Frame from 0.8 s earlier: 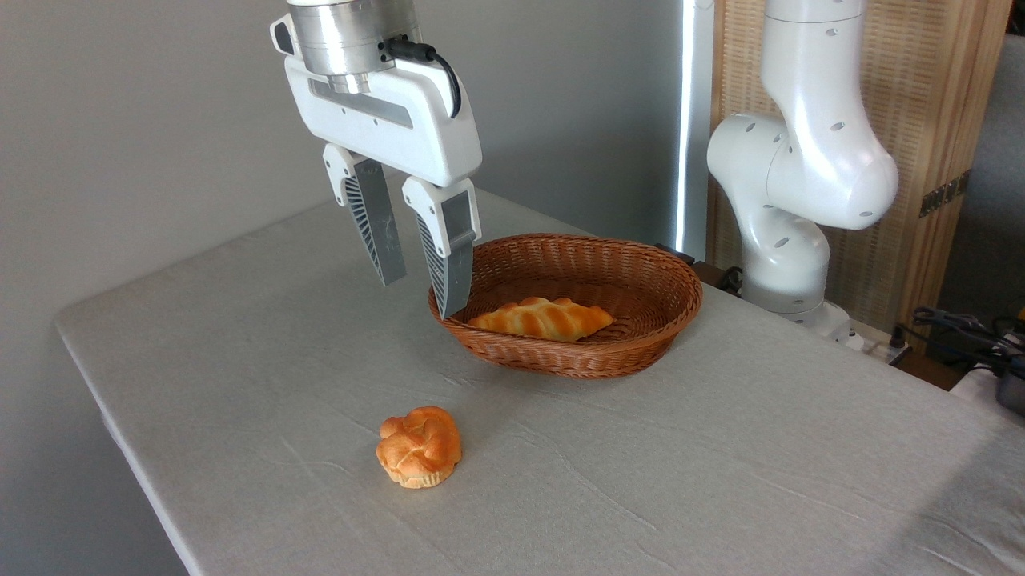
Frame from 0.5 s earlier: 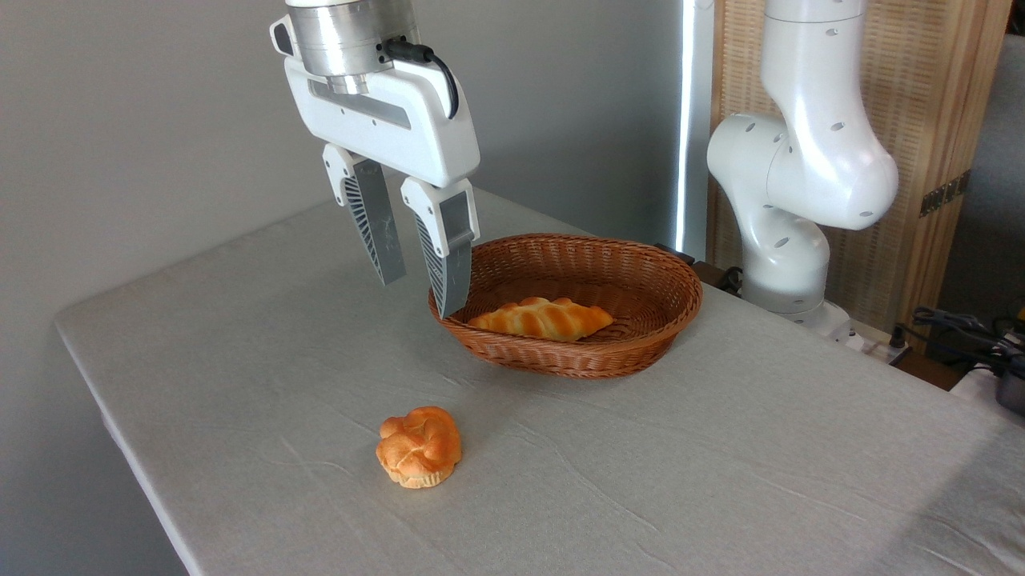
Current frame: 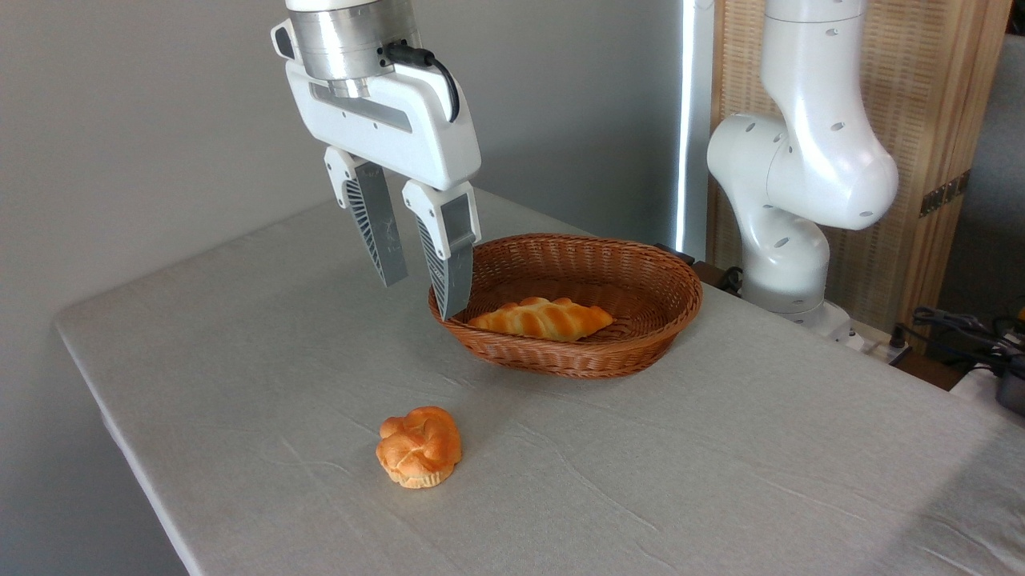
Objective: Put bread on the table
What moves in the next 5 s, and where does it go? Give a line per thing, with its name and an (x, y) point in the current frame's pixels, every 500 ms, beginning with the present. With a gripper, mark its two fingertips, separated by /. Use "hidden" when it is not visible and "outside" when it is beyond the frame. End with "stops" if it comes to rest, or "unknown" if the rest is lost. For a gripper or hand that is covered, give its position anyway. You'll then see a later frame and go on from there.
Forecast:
long braided bread: (541, 320) (541, 320) (541, 320) (541, 320) (542, 319) (543, 318) (510, 286) (453, 272) (360, 355) (360, 360) (358, 376)
robot gripper: (391, 285)/(447, 318) (391, 275)/(439, 310) (468, 291)/(498, 319) (531, 306)/(545, 327) (536, 314)/(548, 333) (541, 322)/(551, 338) (507, 286)/(515, 301) (447, 267)/(458, 283) (351, 347)/(372, 366) (354, 352)/(372, 374) (361, 317)/(387, 351)

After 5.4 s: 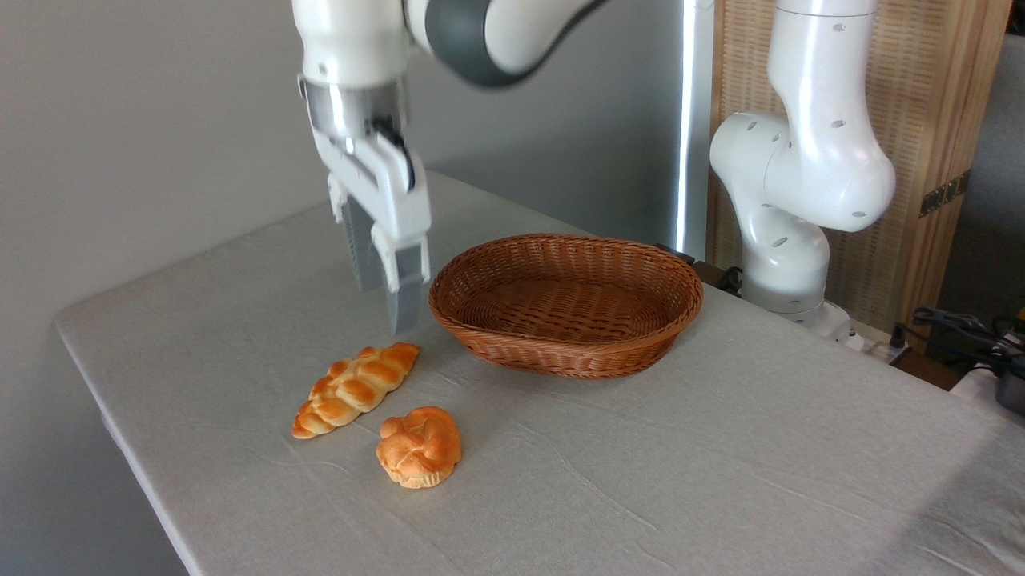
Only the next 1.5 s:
robot gripper: (367, 290)/(399, 333) (369, 282)/(411, 321) (372, 274)/(423, 309) (373, 269)/(431, 302)

